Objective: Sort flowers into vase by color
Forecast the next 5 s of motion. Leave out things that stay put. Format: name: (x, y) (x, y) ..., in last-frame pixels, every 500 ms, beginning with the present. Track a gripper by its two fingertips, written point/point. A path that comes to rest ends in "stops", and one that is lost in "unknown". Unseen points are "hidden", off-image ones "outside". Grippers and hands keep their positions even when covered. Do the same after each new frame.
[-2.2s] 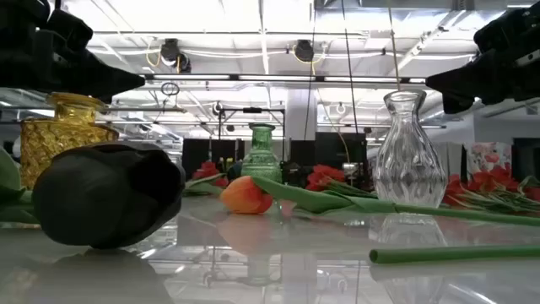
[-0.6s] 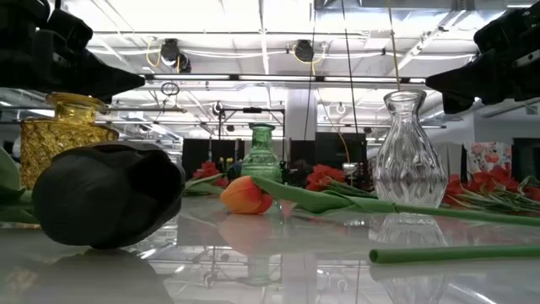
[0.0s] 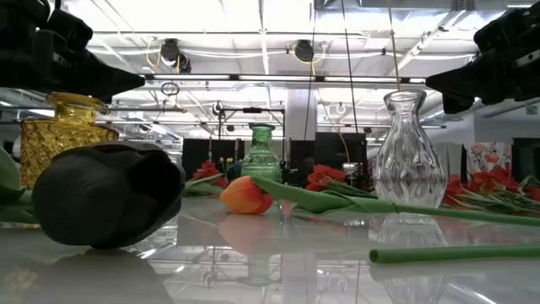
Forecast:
robot's left gripper: (144, 84)/(143, 84) (144, 84)/(143, 84) (144, 84)/(143, 84) (144, 84)/(143, 84) (144, 84)/(143, 84) (143, 80)/(143, 79) (142, 80)/(141, 79) (137, 45)/(137, 45) outside outside outside
robot's right gripper: (425, 82)/(425, 82) (425, 83)/(425, 83) (425, 83)/(425, 83) (425, 82)/(425, 82) (425, 83)/(425, 83) (425, 83)/(425, 83) (425, 80)/(425, 80) (425, 80)/(425, 80) (425, 82)/(425, 82) (416, 87)/(416, 87) (415, 33)/(415, 33)

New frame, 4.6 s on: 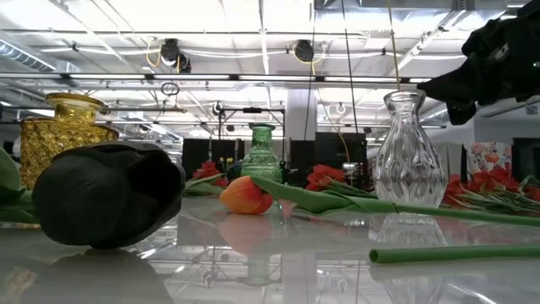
dark blue tulip: (192, 183) (192, 183) (192, 183) (192, 183) (192, 183) (192, 183) (192, 183) (192, 183) (192, 183) (190, 146) (186, 99)
robot's left gripper: outside outside (205, 4)/(205, 2) (169, 85)/(170, 84) (163, 128)/(165, 127) (164, 160)/(165, 162) (156, 179)/(159, 181) (147, 190)/(149, 192) (150, 190)/(151, 191) (153, 185)/(153, 185) (165, 112)/(165, 112)
robot's right gripper: (416, 88)/(416, 89) (415, 15)/(414, 15) (393, 13)/(393, 13) (384, 35)/(384, 36) (376, 27)/(376, 28) (378, 33)/(378, 33) (378, 39)/(378, 39) stops

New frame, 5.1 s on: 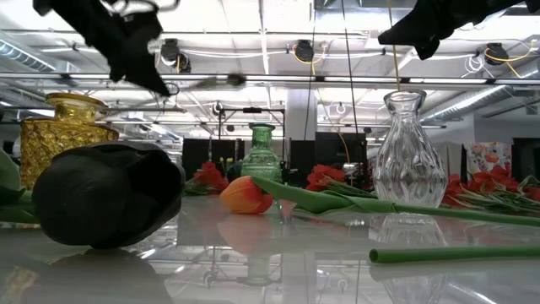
dark blue tulip: (186, 89) (190, 25) (202, 19) (200, 21) (207, 23) (219, 27) (221, 27) (243, 24) (311, 19) (380, 15) (385, 16)
robot's left gripper: (170, 93)/(170, 93) outside outside outside outside outside outside outside outside outside (242, 26)/(249, 8)
robot's right gripper: (377, 41)/(377, 42) (337, 16)/(337, 17) outside outside outside outside outside outside outside outside outside

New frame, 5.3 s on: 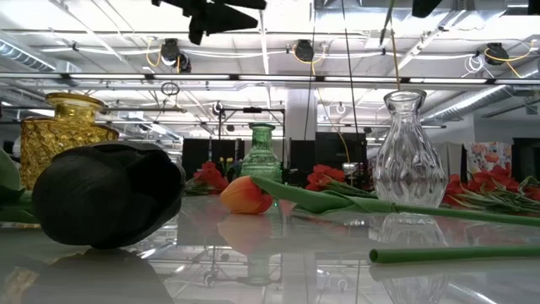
dark blue tulip: (388, 17) (389, 15) (400, 15) (411, 18) (414, 20) (413, 24) (410, 34) (408, 38) (404, 40) (401, 44) (402, 49)
robot's left gripper: (259, 24)/(266, 6) (281, 23)/(289, 4) (281, 22)/(287, 1) (282, 21)/outside (285, 28)/(291, 6) stops
robot's right gripper: outside outside outside outside outside outside outside outside outside (387, 7)/(387, 7) (387, 11)/(387, 11)

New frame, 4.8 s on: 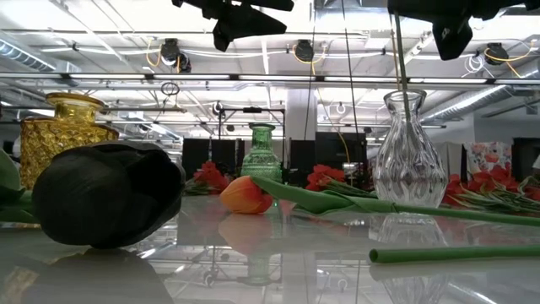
dark blue tulip: (401, 46) (404, 52) (404, 52) (404, 52) (397, 50) (389, 47) (386, 46) stops
robot's left gripper: (285, 28)/(291, 6) (284, 30)/(290, 8) (284, 30)/(290, 8) (287, 24)/(293, 1) (287, 24)/(293, 1) (286, 24)/(293, 1) (286, 26)/(292, 3) (286, 25)/(291, 1) outside outside (87, 49)/outside
robot's right gripper: (387, 9)/(387, 9) (388, 18)/(388, 18) (389, 21)/(389, 21) (390, 24)/(390, 25) (391, 15)/(388, 32) outside/(383, 15) outside outside outside outside outside

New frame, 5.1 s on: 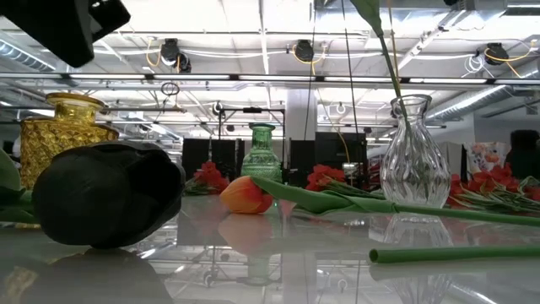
black tulip: (89, 195) (89, 195) (89, 197) (89, 198) (90, 199) (102, 189) (139, 144) (181, 82) (222, 21) hidden (299, 8)
amber glass vase: (70, 155) (70, 155) (70, 155) (70, 155) (70, 156) (71, 156) (80, 157) stops
robot's left gripper: (89, 49)/outside (67, 129)/outside (32, 168)/outside (34, 193)/outside (24, 216)/outside outside (23, 160)/(1, 159) outside outside outside outside
robot's right gripper: outside outside/(419, 5) outside/(419, 5) outside/(419, 5) outside/(422, 5) outside/(422, 5) outside/(422, 5) outside outside outside outside

